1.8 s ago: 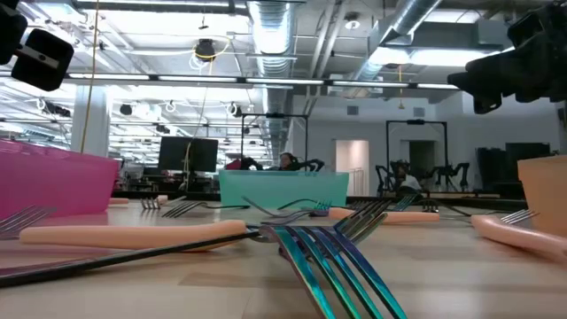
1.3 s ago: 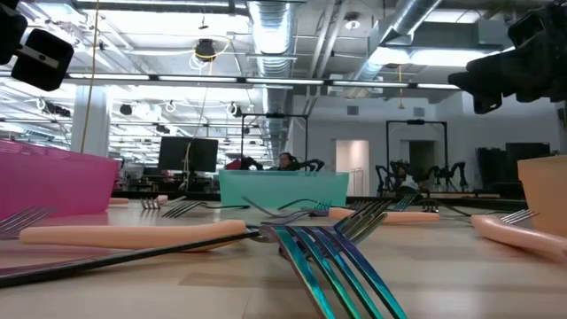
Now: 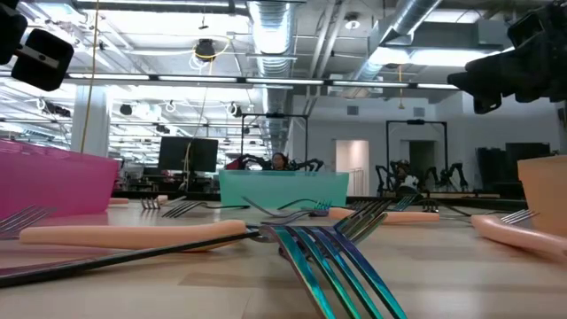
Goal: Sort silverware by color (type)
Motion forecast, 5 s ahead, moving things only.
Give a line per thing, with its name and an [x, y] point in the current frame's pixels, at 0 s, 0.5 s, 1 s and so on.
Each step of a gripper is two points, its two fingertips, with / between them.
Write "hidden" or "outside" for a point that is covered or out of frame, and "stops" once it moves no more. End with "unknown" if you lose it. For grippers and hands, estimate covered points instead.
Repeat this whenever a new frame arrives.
peach-handled fork: [426, 216] [426, 216] [426, 216] [426, 216] [426, 216] [424, 216] [420, 216] [416, 216] [411, 216] [405, 216] [399, 216]
robot's left gripper: outside outside [68, 21]/[42, 6] outside outside outside [120, 20]/[121, 12] [119, 14]/[120, 6] [119, 12]/[120, 4] [119, 12]/[118, 3] [118, 10]/outside
robot's right gripper: [462, 75]/[447, 85] [462, 75]/[447, 85] [463, 74]/[447, 85] [462, 54]/[447, 67] [457, 22]/[445, 41] [453, 16]/[445, 38] [443, 34]/[440, 53] [393, 6]/[403, 8] [376, 88]/[382, 85] [441, 100]/[445, 98] [467, 131]/[471, 129]

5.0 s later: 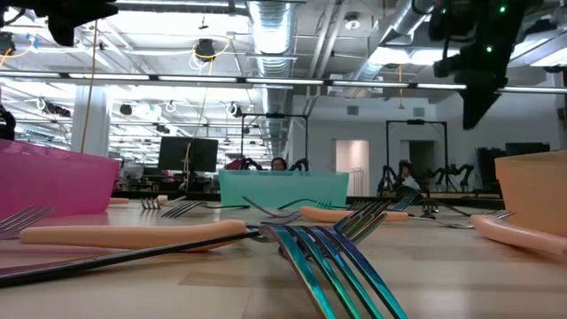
dark metal fork: [446, 206] [446, 206] [446, 206] [446, 206] [446, 206] [446, 206] [446, 206] [446, 207] [448, 207] [448, 198] [437, 144]
robot's left gripper: [118, 10]/outside [118, 16]/[116, 5] [118, 22]/[115, 11] stops
robot's right gripper: [467, 131]/[471, 129] [479, 163]/[476, 160] [470, 170]/[466, 168] [478, 177]/[473, 175] [474, 180]/[480, 176] [499, 196]/[498, 189] [499, 212]/[497, 204] [501, 222]/[499, 217] [497, 217]/[497, 216] [462, 183]/[462, 183] [416, 131]/[417, 131]

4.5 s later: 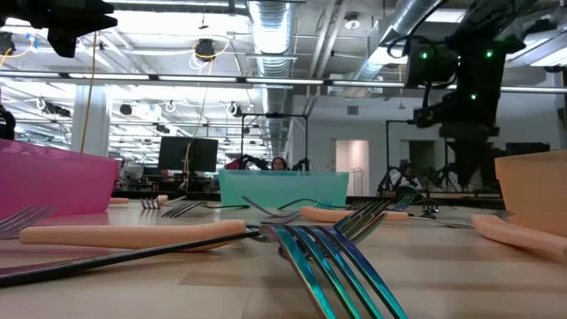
dark metal fork: [448, 198] [437, 144] [441, 90] [515, 61] [542, 58] hidden hidden hidden hidden hidden hidden
robot's right gripper: [462, 183]/[462, 183] [416, 131]/[417, 131] [415, 79]/[416, 81] [493, 46]/[493, 49] outside outside outside outside outside outside outside

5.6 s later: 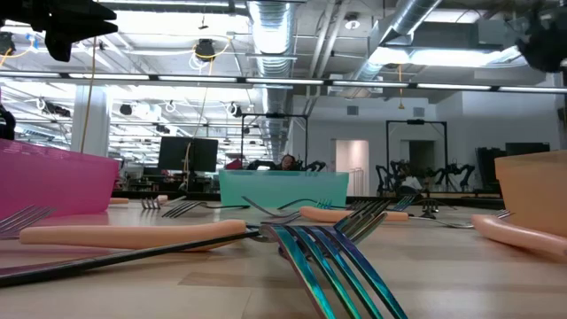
peach-handled fork: [399, 216] [399, 216] [399, 216] [399, 216] [399, 216] [399, 216] [399, 216] [400, 216] [400, 216] [340, 172] [266, 116]
robot's right gripper: outside [423, 68]/[426, 77] [370, 81]/[372, 92] [384, 170]/[378, 174] [400, 216]/[390, 215] [383, 187]/[375, 191] [383, 195]/[375, 196] [396, 224]/[388, 221] [397, 228]/[393, 225] [385, 214]/[383, 213] [299, 149]/[299, 149]

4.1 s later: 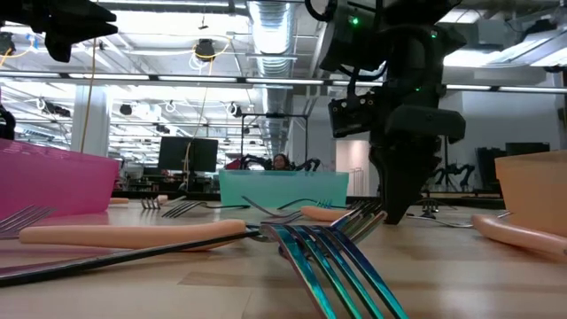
peach-handled fork: [400, 216] [325, 161] [251, 105] [186, 68] [138, 58] [97, 51] [85, 57] [77, 55] [61, 54] [38, 79] [20, 108]
robot's right gripper: [396, 228]/[393, 226] [376, 202]/[374, 201] [273, 134]/[273, 134] [177, 60]/[177, 59] [108, 27]/[107, 25] [85, 21]/[85, 19] [76, 45]/[76, 43] [73, 42]/[73, 41] [57, 29]/[58, 28] [44, 59]/[44, 55] [13, 102]/[12, 95]

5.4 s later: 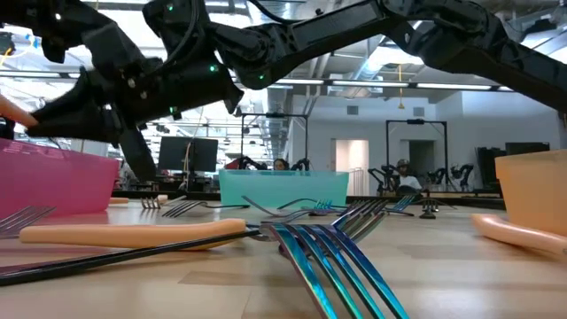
robot's right gripper: [27, 124]/[26, 116] [23, 124]/[21, 116] [25, 129]/[23, 121] [29, 131]/[26, 123] [30, 132]/[26, 119] [34, 136]/[29, 118] [37, 56]/[41, 40] [149, 105]/[146, 97] [216, 173]/[202, 168] [207, 181]/[190, 174] [203, 220]/[186, 212]

